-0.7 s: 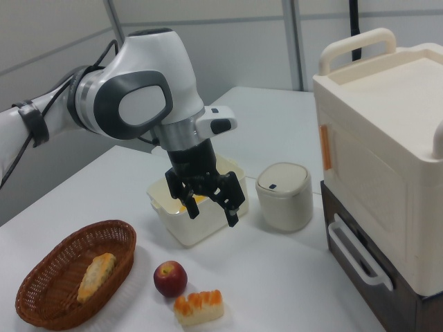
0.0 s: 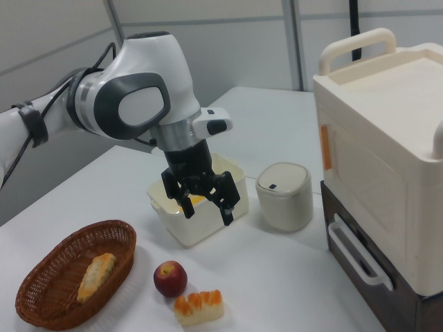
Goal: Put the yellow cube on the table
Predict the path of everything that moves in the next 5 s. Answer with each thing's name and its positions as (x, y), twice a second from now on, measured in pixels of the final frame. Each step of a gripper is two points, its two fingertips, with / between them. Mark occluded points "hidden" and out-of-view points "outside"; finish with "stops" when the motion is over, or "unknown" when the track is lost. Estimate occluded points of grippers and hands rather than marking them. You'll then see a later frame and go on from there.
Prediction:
gripper: (229, 223)/(193, 217) (226, 224)/(191, 218) (224, 226)/(188, 220) (218, 230)/(182, 224) (220, 239)/(183, 232) (254, 302)/(207, 288) outside outside outside outside outside

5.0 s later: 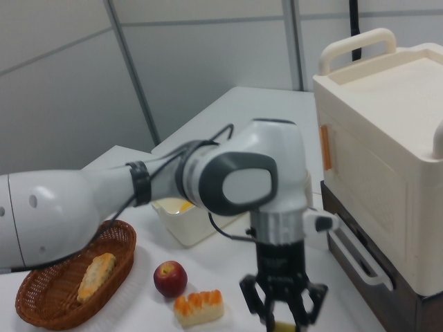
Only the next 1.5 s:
yellow cube: (284, 331) (258, 283) (236, 253) (221, 248)
gripper: outside (258, 282)/(240, 275) (250, 249)/(220, 234) (237, 216)/(206, 204)

